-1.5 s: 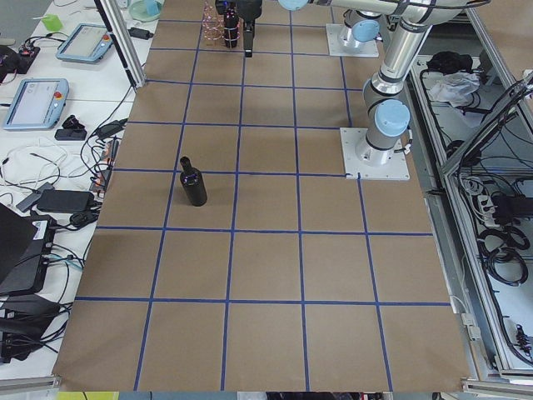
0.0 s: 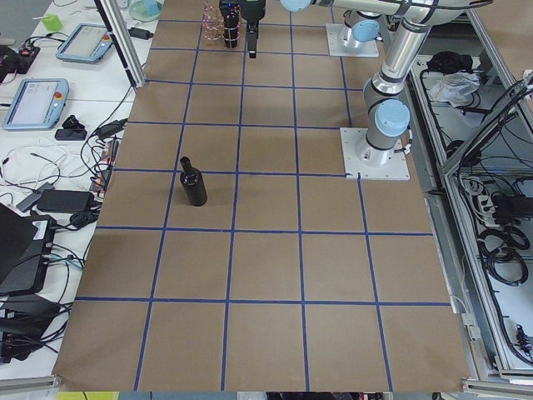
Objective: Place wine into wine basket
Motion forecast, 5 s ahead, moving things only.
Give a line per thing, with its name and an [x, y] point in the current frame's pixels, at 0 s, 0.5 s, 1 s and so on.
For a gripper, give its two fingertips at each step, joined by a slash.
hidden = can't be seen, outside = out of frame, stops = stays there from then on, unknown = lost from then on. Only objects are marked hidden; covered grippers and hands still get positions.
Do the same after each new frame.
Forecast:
robot's left gripper: [253, 58]/[254, 40] [254, 58]/[255, 40] [250, 67]/[252, 49] [241, 93]/[242, 73] [221, 132]/[226, 111] [198, 159]/[205, 137] [187, 171]/[192, 148] [185, 174]/[189, 151] [185, 174]/[188, 156] [184, 175]/[187, 157] [188, 175]/[190, 161]

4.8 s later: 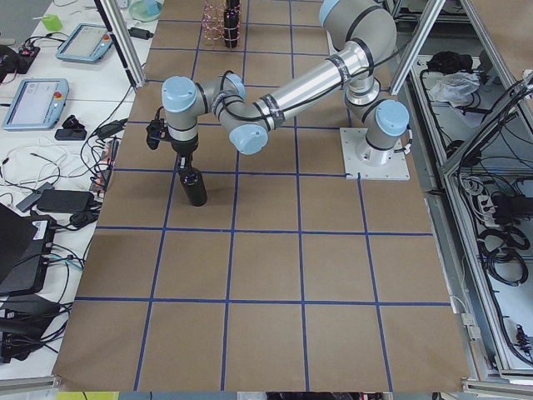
dark wine bottle: [193, 184] [196, 167] [199, 150] [201, 133] [217, 108] [235, 92] [253, 87] [257, 88] [261, 89] stops
robot's left gripper: [187, 175]/[189, 160] [188, 172]/[190, 164] [188, 161]/[190, 154] [197, 123]/[197, 116] [212, 88]/[211, 81] [237, 75]/[235, 69] [254, 71]/[252, 66] [260, 73]/[258, 68] [262, 73]/[261, 65] [258, 60]/[254, 45] [239, 64]/[236, 47]

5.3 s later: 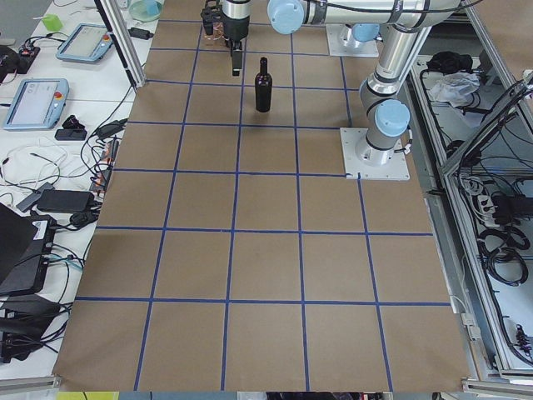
robot's left gripper: [236, 75]/[233, 58] [238, 80]/[237, 63] [241, 80]/[241, 63] [245, 81]/[244, 65] [248, 82]/[247, 66] [248, 82]/[247, 66] [248, 82]/[247, 66] [249, 84]/[247, 67] [251, 85]/[249, 69] stops
robot's right gripper: outside outside outside outside outside outside [259, 10]/outside [264, 37]/[270, 26] [270, 53]/[275, 42] [266, 54]/[272, 43] [257, 65]/[262, 54]

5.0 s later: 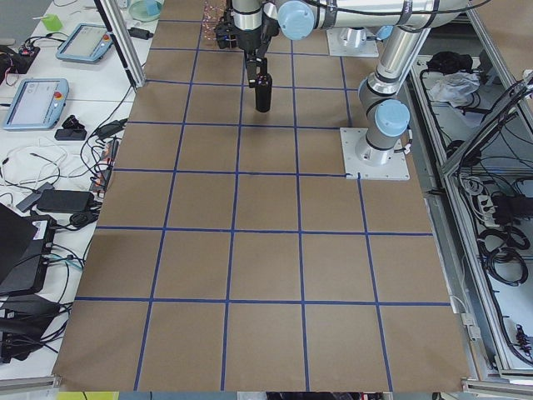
robot's right gripper: [257, 65]/[262, 55] [263, 73]/[265, 60] [266, 74]/[268, 65] [268, 70]/[268, 70] [268, 71]/[268, 69] [267, 78]/[269, 65] [265, 78]/[267, 66] [265, 75]/[266, 70] [265, 75]/[266, 68] [265, 74]/[266, 69] [264, 66]/[264, 61]

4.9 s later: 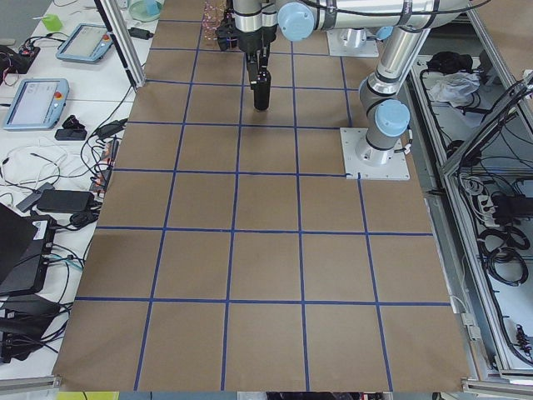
robot's left gripper: [254, 89]/[252, 73] [254, 89]/[252, 73] [252, 82]/[251, 66] [254, 66]/[254, 50] stops
robot's right gripper: [264, 70]/[265, 65] [261, 41]/[261, 37] [262, 6]/[261, 2] outside outside outside outside outside outside outside outside

